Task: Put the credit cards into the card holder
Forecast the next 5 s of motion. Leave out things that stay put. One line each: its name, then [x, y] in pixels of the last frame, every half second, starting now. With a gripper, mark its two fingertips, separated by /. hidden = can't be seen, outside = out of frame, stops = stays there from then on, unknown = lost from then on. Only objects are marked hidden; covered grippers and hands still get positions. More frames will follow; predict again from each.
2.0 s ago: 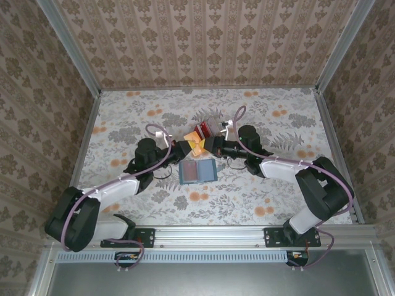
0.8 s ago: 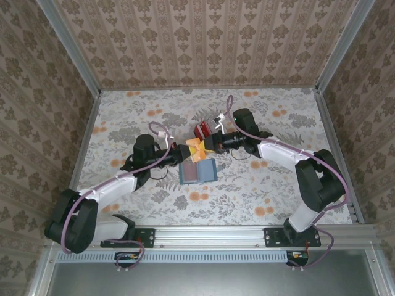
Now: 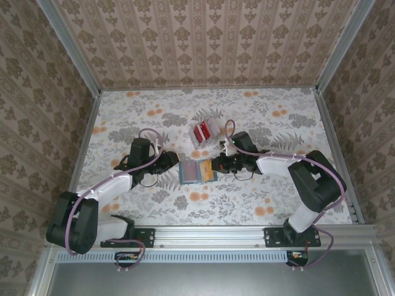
orange credit card: [207, 170] [203, 173] [202, 171] [202, 170] [201, 169] [202, 170] [202, 169] [201, 169] [201, 169] [199, 169] [196, 169]
robot's left gripper: [176, 161]/[179, 159] [177, 175]/[180, 173] [178, 176]/[181, 174] stops

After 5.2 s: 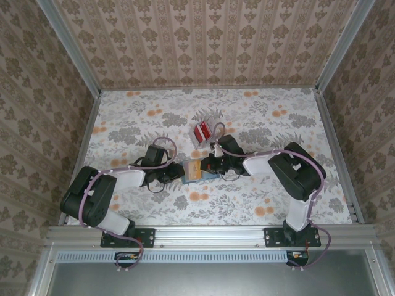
orange credit card: [194, 170] [191, 170] [193, 171] [193, 171] [193, 171] [194, 174] [196, 177] [198, 182] [201, 193] [201, 198] [195, 191]
blue card holder: [200, 170] [200, 170] [201, 171] [201, 171] [201, 171] [202, 173] [203, 176] [204, 181] [207, 190] [205, 194] [195, 187]
robot's left gripper: [181, 175]/[184, 173] [181, 175]/[184, 173] [182, 175]/[184, 174] [178, 167]/[181, 165] [185, 155]/[188, 154] [192, 157]/[195, 156] [191, 159]/[194, 158] [196, 179]/[199, 178] [185, 182]/[188, 181] [185, 182]/[187, 182] [178, 190]/[179, 189]
robot's right gripper: [199, 168]/[199, 168] [195, 168]/[195, 168] [197, 170]/[200, 171] [210, 171]/[215, 171] [225, 173]/[230, 174] [227, 140]/[234, 142] [222, 138]/[229, 140] [231, 153]/[238, 154] [224, 193]/[229, 192] [225, 209]/[229, 208] [205, 181]/[208, 181]

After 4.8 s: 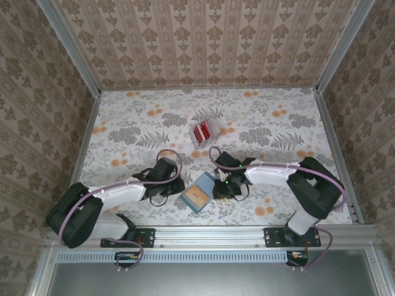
orange credit card: [197, 197] [192, 183] stops
blue card holder: [201, 192] [187, 181] stops
robot's left gripper: [181, 187]/[182, 187] [176, 192]/[177, 191] [175, 184]/[177, 184] [177, 151]/[180, 150] [187, 141]/[190, 140] [192, 140]/[195, 138] stops
robot's right gripper: [216, 197]/[219, 197] [195, 168]/[198, 168] [206, 146]/[211, 146] [220, 124]/[226, 125] [212, 124]/[218, 125] [206, 126]/[212, 127] [206, 127]/[213, 127] [207, 127]/[213, 128] [207, 127]/[213, 127] [210, 126]/[214, 126] [210, 126]/[214, 126]

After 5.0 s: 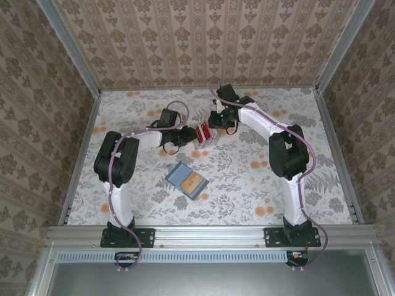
black credit card: hidden hidden hidden hidden hidden [218, 123] [219, 123] [217, 115] [213, 111] [207, 109] [207, 111]
robot's left gripper: [194, 139]/[197, 137] [194, 139]/[197, 137] [194, 139]/[197, 137] [195, 139]/[198, 137] [197, 140]/[200, 138] [197, 140]/[200, 138] [195, 140]/[200, 137] [194, 133]/[202, 128] [202, 120]/[206, 115] [204, 118]/[207, 112] [205, 113]/[205, 113]
robot's right gripper: [211, 126]/[214, 126] [211, 125]/[215, 125] [210, 124]/[214, 124] [212, 123]/[215, 124] [216, 123]/[216, 123] [217, 121]/[217, 121] [221, 120]/[221, 120] [221, 111]/[221, 111] [218, 106]/[218, 106] [213, 105]/[213, 105] [214, 108]/[216, 109]

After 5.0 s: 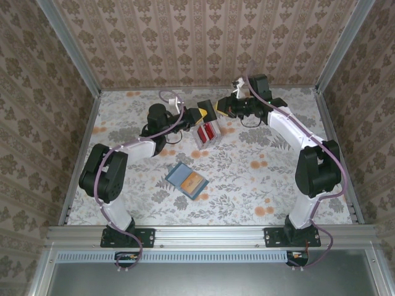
orange credit card: [192, 183] [192, 183] [192, 183] [192, 183] [193, 178] [193, 173] [194, 169] stops
blue card holder: [187, 181] [187, 181] [187, 181] [187, 181] [187, 178] [188, 175] stops
black credit card: [207, 111] [207, 114] [209, 115] [209, 145] [207, 162] [203, 175] [199, 183] [194, 175] [191, 174] [189, 171] [186, 171]
robot's left gripper: [205, 113]/[205, 113] [205, 116]/[205, 116] [207, 117]/[207, 117] [190, 130]/[194, 127] [175, 157]/[181, 155] [170, 170]/[172, 170] [168, 174]/[169, 174] stops
robot's right gripper: [214, 108]/[216, 109] [212, 109]/[216, 112] [212, 112]/[213, 112] [214, 135]/[214, 135] [204, 172]/[204, 172] [191, 193]/[191, 193] [199, 181]/[199, 181] [195, 170]/[195, 170] [194, 169]/[194, 169] [191, 167]/[191, 167] [189, 167]/[189, 167]

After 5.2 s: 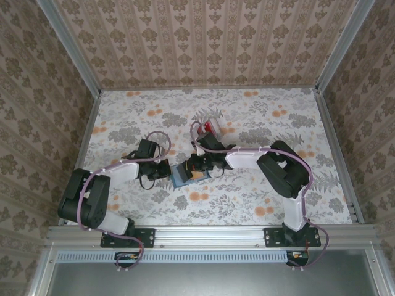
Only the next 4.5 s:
robot's right gripper: [188, 168]/[188, 168] [186, 169]/[186, 169] [186, 170]/[192, 170] [190, 169]/[193, 169] [190, 175]/[192, 174] [186, 176]/[188, 175] [185, 183]/[187, 182] [182, 185]/[184, 185] [180, 178]/[182, 178] [192, 173]/[194, 173]

